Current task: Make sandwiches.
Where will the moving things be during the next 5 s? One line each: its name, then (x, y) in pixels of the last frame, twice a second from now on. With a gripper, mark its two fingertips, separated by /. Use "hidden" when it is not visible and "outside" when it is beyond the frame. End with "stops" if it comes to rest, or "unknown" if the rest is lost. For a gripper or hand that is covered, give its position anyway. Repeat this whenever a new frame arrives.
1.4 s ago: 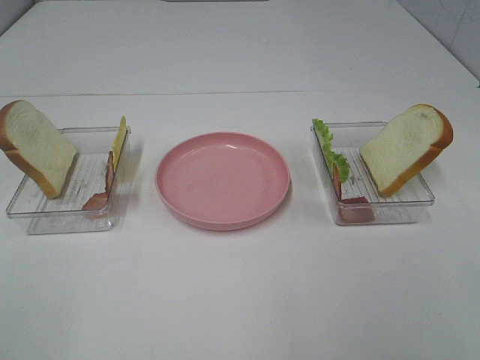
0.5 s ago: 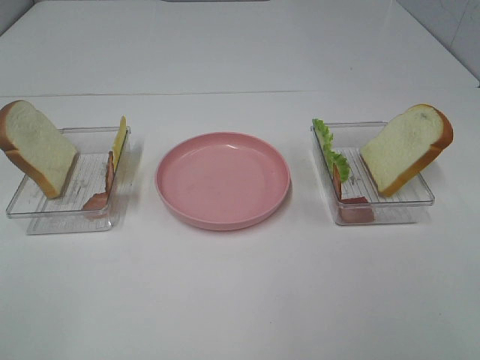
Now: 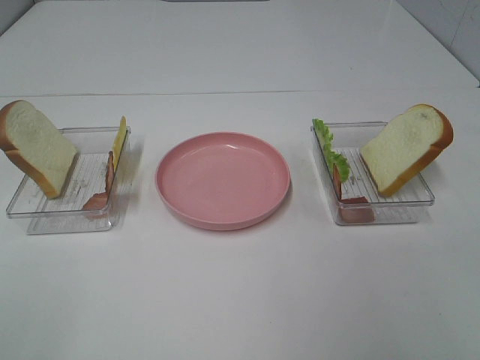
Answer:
white bread slice: (407, 149) (407, 149) (407, 149) (407, 149) (407, 149) (407, 149) (406, 149) (409, 138) (426, 84) (345, 63) (268, 65)
black robot gripper: outside outside outside outside (441, 112)/(478, 126) (422, 114)/(462, 127) (410, 127)/(444, 136) (421, 117)/(438, 118) (438, 62)/(455, 62) (362, 33)/(382, 36) (288, 30)/(309, 36)

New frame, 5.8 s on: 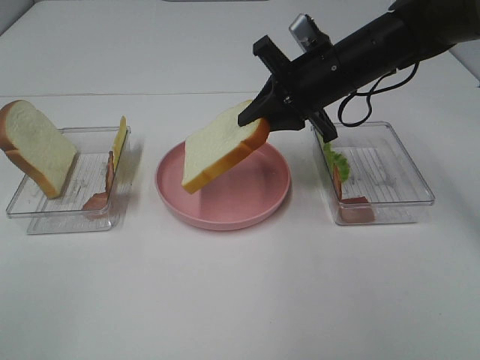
white bread slice: (226, 146) (225, 156) (213, 156) (214, 157) (218, 163) (219, 170) (221, 177) (221, 180) stops
black robot gripper: (240, 123)/(258, 130) (239, 134)/(256, 141) (226, 136)/(243, 142) (226, 137)/(243, 143) (226, 143)/(249, 151) (222, 150)/(254, 164) (217, 158)/(260, 178) (217, 171)/(264, 188) (221, 166)/(270, 173) (232, 108)/(284, 104) (253, 80)/(306, 76)

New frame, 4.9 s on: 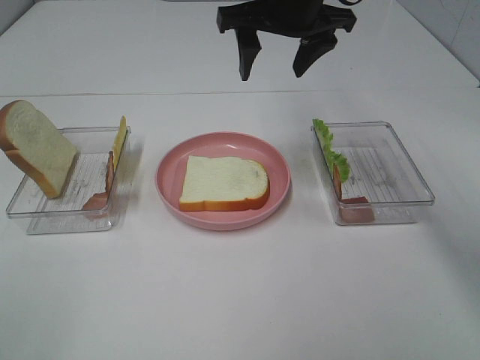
green lettuce leaf: (331, 151) (331, 151) (331, 151) (331, 151) (331, 151) (331, 151) (332, 151) (331, 149) (317, 135) (283, 109) (238, 140)
black robot gripper: (245, 79)/(298, 76) (286, 97)/(336, 95) (292, 128)/(339, 122) (298, 134)/(345, 126) (302, 139)/(341, 133) (306, 144)/(334, 141) (312, 149)/(328, 146) (316, 146)/(324, 143) (308, 128)/(314, 126) (283, 99)/(290, 96) (238, 128)/(246, 128)

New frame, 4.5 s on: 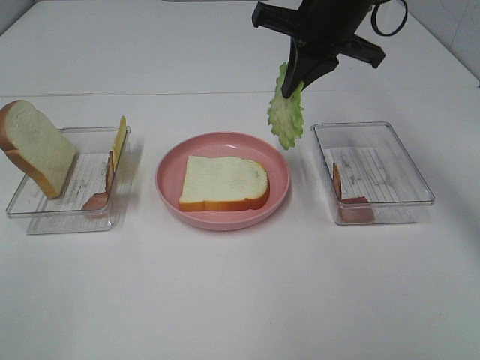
green lettuce leaf: (286, 107) (241, 138) (202, 165) (205, 172) (214, 173) (219, 178) (223, 182) (228, 187) stops
black robot gripper: (286, 97)/(293, 94) (241, 126)/(249, 125) (204, 154)/(211, 154) (212, 163)/(219, 162) (224, 163)/(231, 160) (229, 152)/(248, 153) (233, 141)/(265, 146) (241, 130)/(286, 137) (301, 103)/(355, 101) (325, 159)/(379, 151) (321, 183)/(373, 176)

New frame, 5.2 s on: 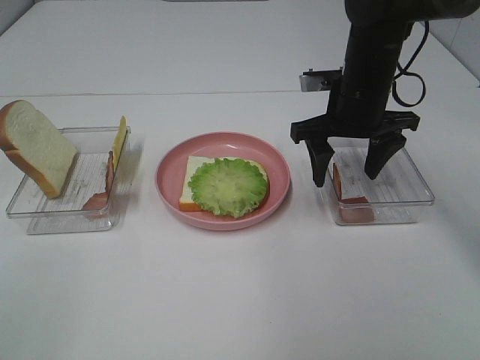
bacon strip: (349, 197) (349, 197) (351, 197) (347, 171) (317, 94) (236, 49) (186, 76) (178, 121) (178, 146) (186, 163) (196, 171)
black robot gripper: (319, 186)/(371, 178) (326, 191)/(365, 186) (336, 190)/(355, 186) (342, 161)/(347, 159) (319, 77)/(325, 76) (243, 24)/(249, 25) (193, 49)/(198, 54) (178, 95)/(183, 103) (175, 119)/(179, 127) (188, 145)/(193, 152) (203, 159)/(208, 164)

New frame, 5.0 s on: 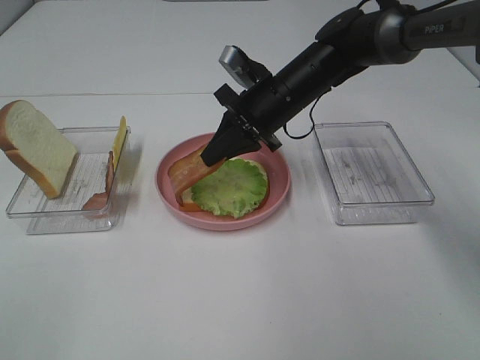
bacon strip: (196, 171) (207, 170) (216, 182) (219, 184) (219, 183) (222, 186) stops
black robot gripper: (203, 159)/(208, 164) (219, 157)/(225, 162) (232, 165)/(238, 170) (236, 167)/(242, 170) (232, 164)/(246, 166) (236, 158)/(266, 155) (291, 104)/(336, 94) (337, 57)/(395, 38) outside outside outside

